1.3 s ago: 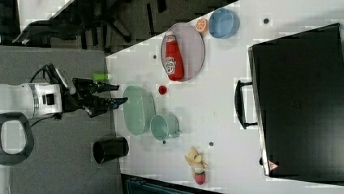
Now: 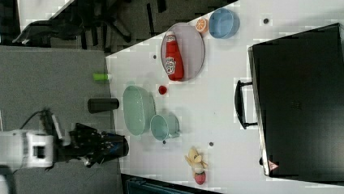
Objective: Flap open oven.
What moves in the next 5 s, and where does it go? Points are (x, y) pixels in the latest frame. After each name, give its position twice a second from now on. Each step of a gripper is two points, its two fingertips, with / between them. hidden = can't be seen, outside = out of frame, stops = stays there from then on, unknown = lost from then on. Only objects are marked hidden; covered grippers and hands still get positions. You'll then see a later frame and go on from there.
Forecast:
blue oven door with black handle: (253, 103) (253, 103) (253, 103) (253, 103) (253, 103) (253, 103) (253, 103) (251, 103) (248, 103) (244, 103) (243, 102)
black robot gripper: (124, 138)/(119, 146) (151, 129)/(152, 134) (180, 121)/(182, 126) (211, 115)/(209, 119) (242, 108)/(235, 113) (250, 104)/(244, 108) (254, 104)/(248, 106) (250, 105)/(245, 106) (242, 103)/(238, 105) (235, 107)/(233, 108) (223, 107)/(221, 109)

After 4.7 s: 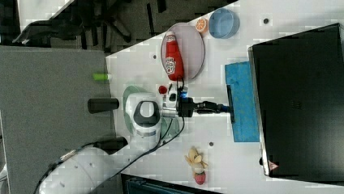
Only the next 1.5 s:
black robot gripper: (232, 109)/(230, 110) (211, 104)/(210, 106) (184, 95)/(185, 98) (157, 86)/(160, 90)

